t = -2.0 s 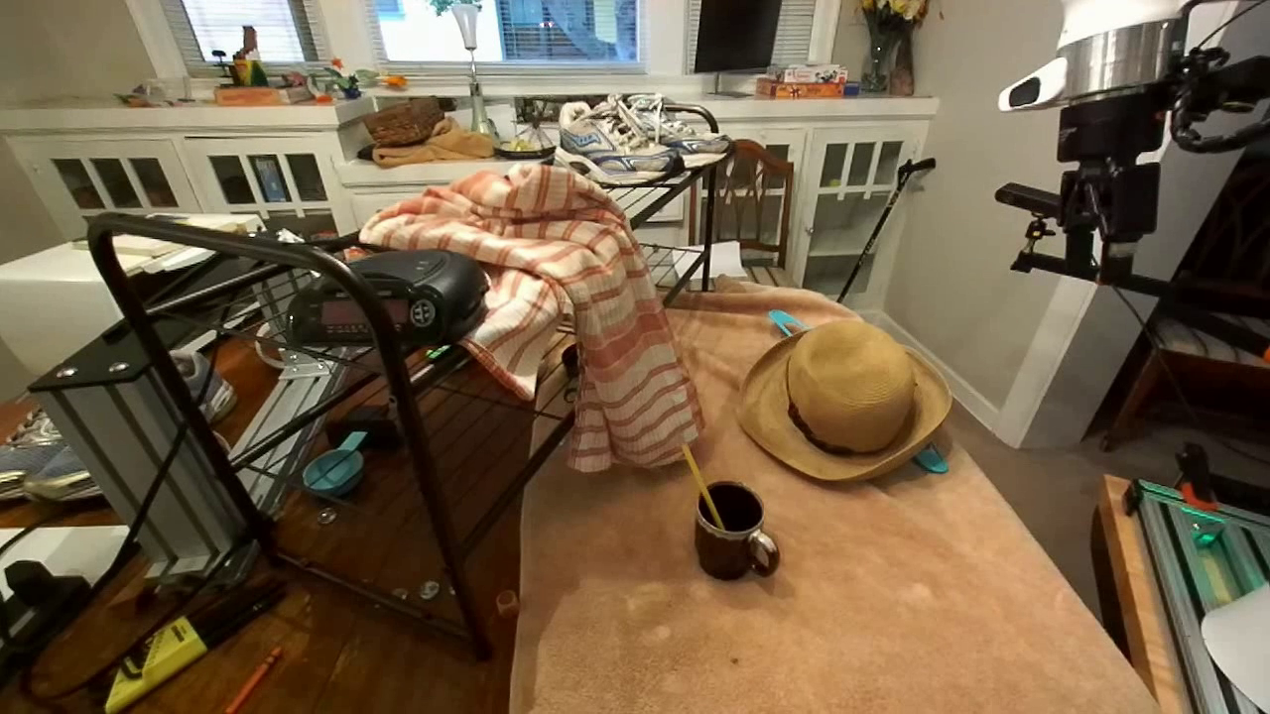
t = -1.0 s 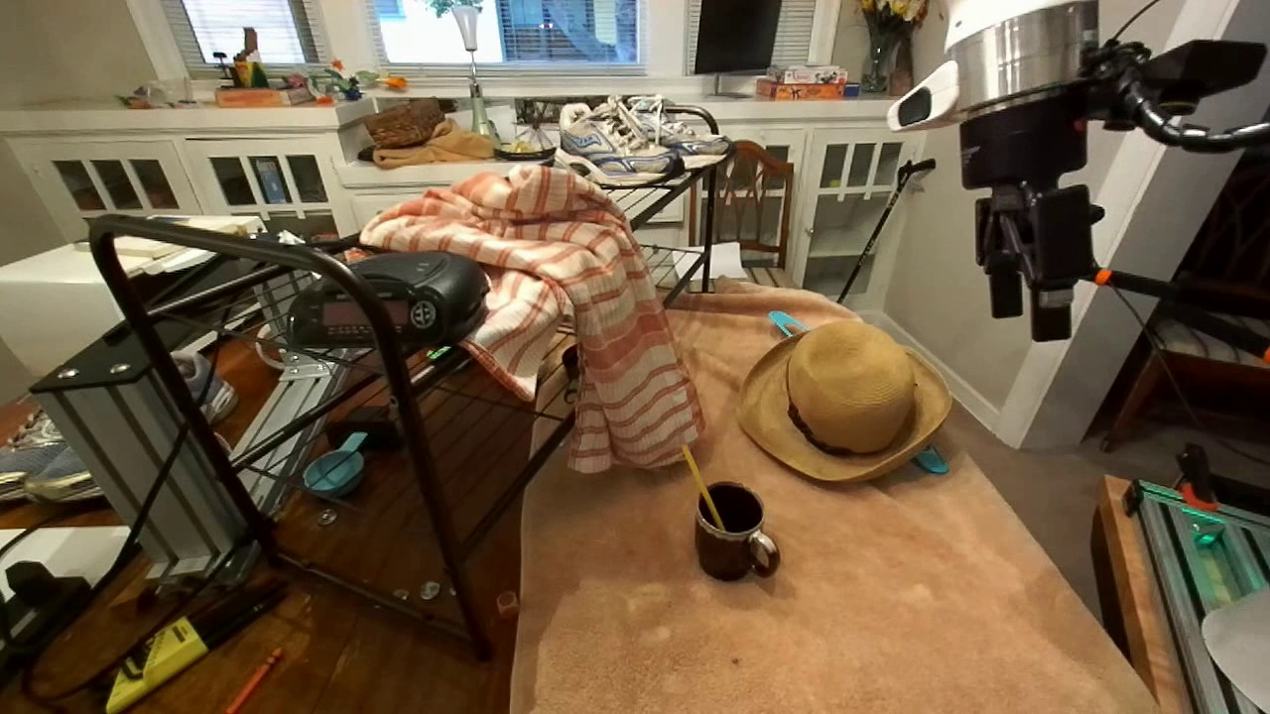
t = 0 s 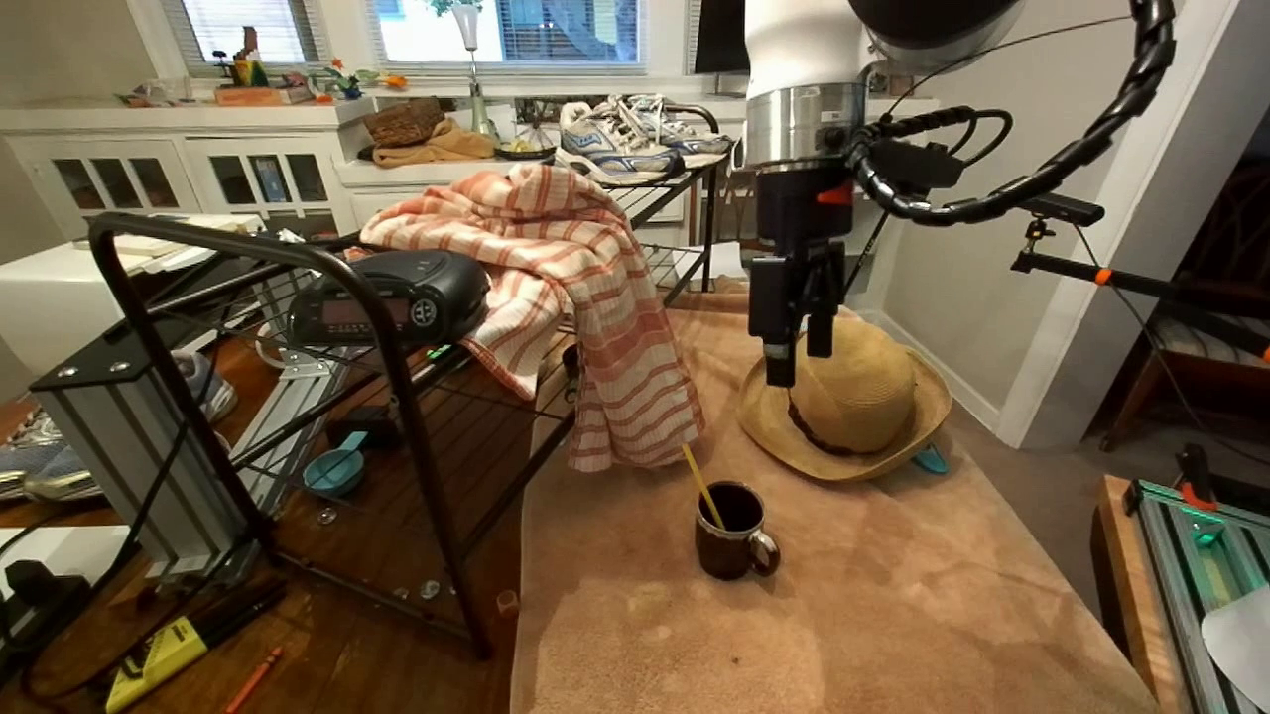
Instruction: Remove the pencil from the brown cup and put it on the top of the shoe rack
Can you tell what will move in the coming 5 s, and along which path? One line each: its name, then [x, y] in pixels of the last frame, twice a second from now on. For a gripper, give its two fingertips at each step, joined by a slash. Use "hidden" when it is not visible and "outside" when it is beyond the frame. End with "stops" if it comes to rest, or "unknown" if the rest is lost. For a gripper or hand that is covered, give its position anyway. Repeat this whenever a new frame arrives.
yellow pencil: [710, 504] [710, 504] [710, 504] [710, 504] [710, 504] [710, 504] [710, 504] [710, 504] [710, 504] [714, 504] [708, 470]
gripper: [818, 357]/[784, 386] [811, 356]/[776, 383] [740, 391]/[692, 420] [719, 404]/[668, 437] [701, 417]/[651, 451] [682, 436]/[662, 449] [679, 438]/[668, 445] [693, 434]/[664, 455] [698, 437]/[674, 455] [694, 436]/[677, 449] [686, 440]/[681, 443]

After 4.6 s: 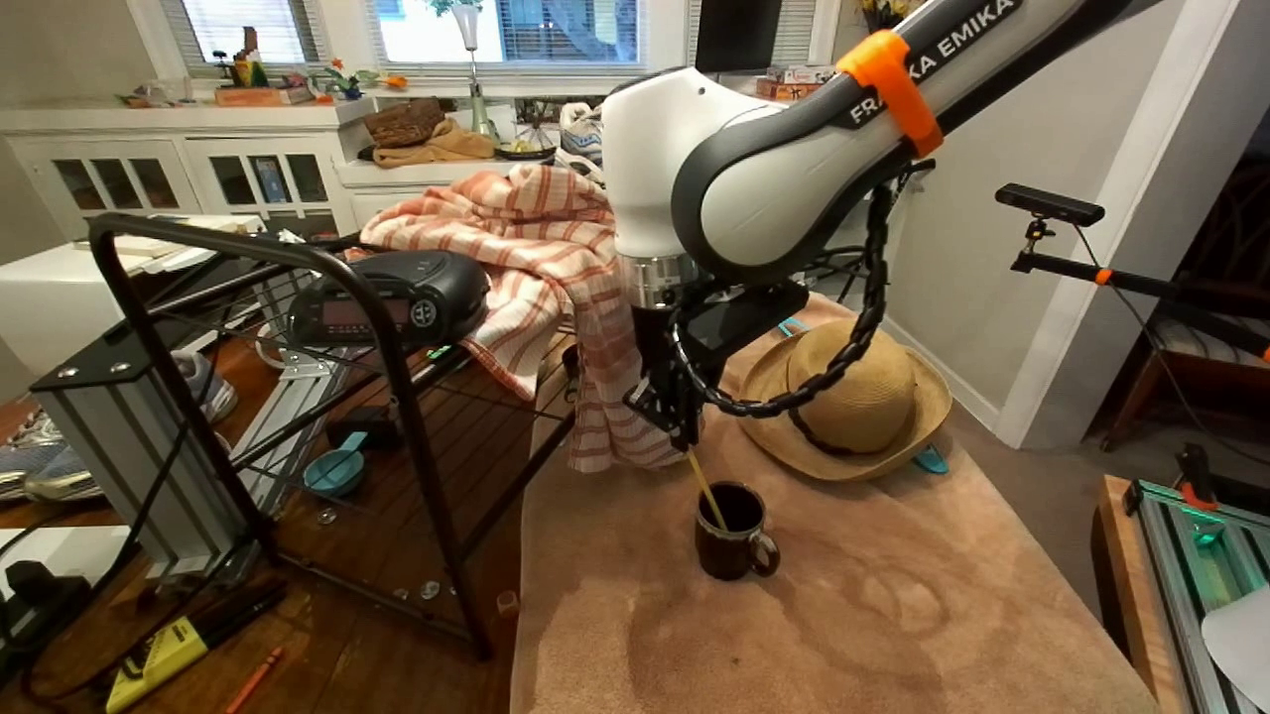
yellow pencil: [714, 504] [706, 461] [698, 418] [663, 353] [612, 291] [550, 235] [542, 188] [537, 102] [583, 87] [577, 135] [572, 151]
gripper: [690, 439]/[681, 447] [684, 437]/[679, 440] [678, 362]/[672, 365] [677, 270]/[671, 271] [627, 218]/[621, 214] [588, 178]/[583, 171] [604, 150]/[600, 142] [606, 87]/[604, 79] [645, 88]/[644, 81] [646, 153]/[645, 147] [641, 160]/[641, 154]

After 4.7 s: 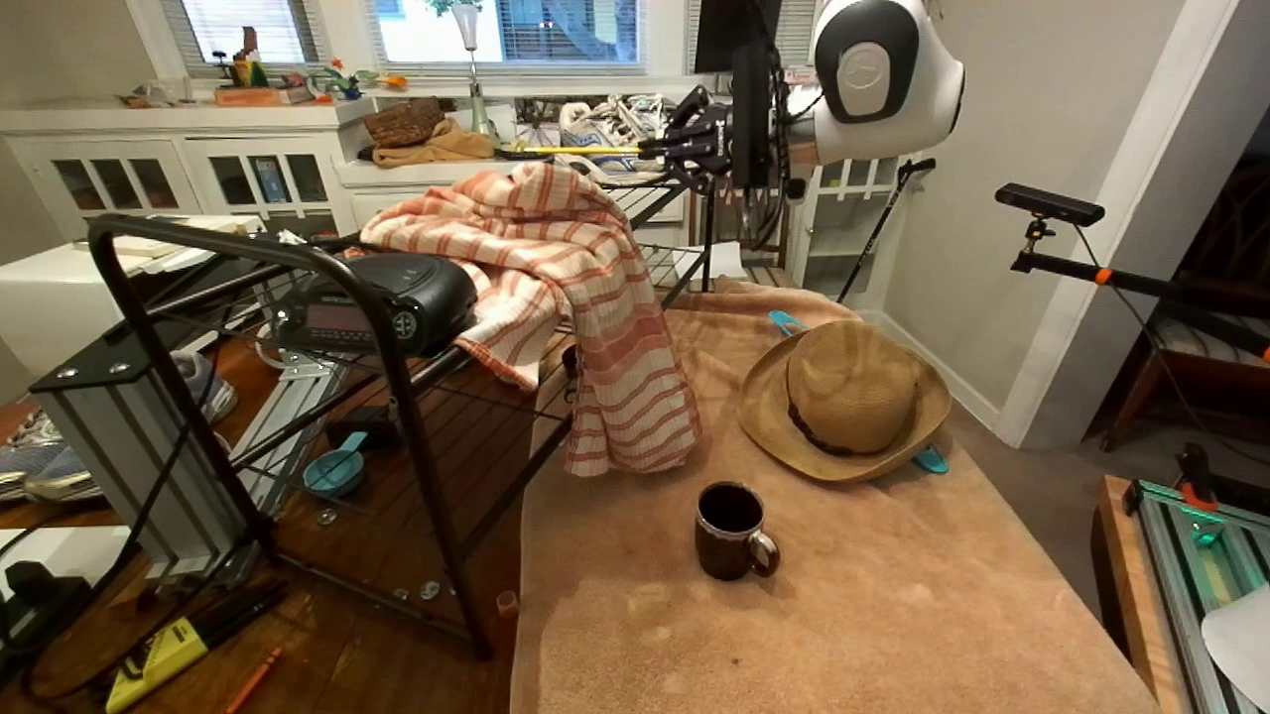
yellow pencil: [575, 151] [571, 152] [566, 153] [572, 156] [579, 161] [585, 165] [586, 175] [587, 184] stops
gripper: [641, 157]/[640, 151] [636, 166]/[636, 160] [620, 167]/[621, 162] [638, 143]/[638, 138] [642, 149]/[643, 144] [640, 174]/[640, 168] [631, 192]/[631, 186] [627, 200]/[628, 166] [647, 184]/[643, 120] [673, 175]/[657, 106] [720, 253]/[681, 194]

